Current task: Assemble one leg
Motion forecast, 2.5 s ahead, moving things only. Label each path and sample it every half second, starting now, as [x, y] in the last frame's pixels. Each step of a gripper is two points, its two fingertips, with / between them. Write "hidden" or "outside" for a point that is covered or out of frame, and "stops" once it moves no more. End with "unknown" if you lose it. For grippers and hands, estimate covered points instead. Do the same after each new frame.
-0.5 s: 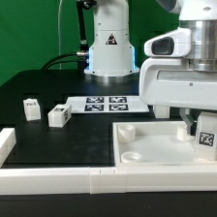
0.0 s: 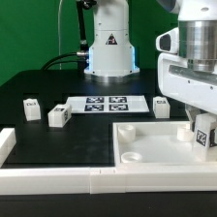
white table leg with marker tags: [207, 137] [207, 137] [207, 137] [207, 137] [208, 137] [202, 137]
gripper: [201, 133]/[215, 140] [203, 133]/[214, 140] [190, 133]/outside [188, 136]/outside [199, 137]/outside [195, 136]/[215, 138]

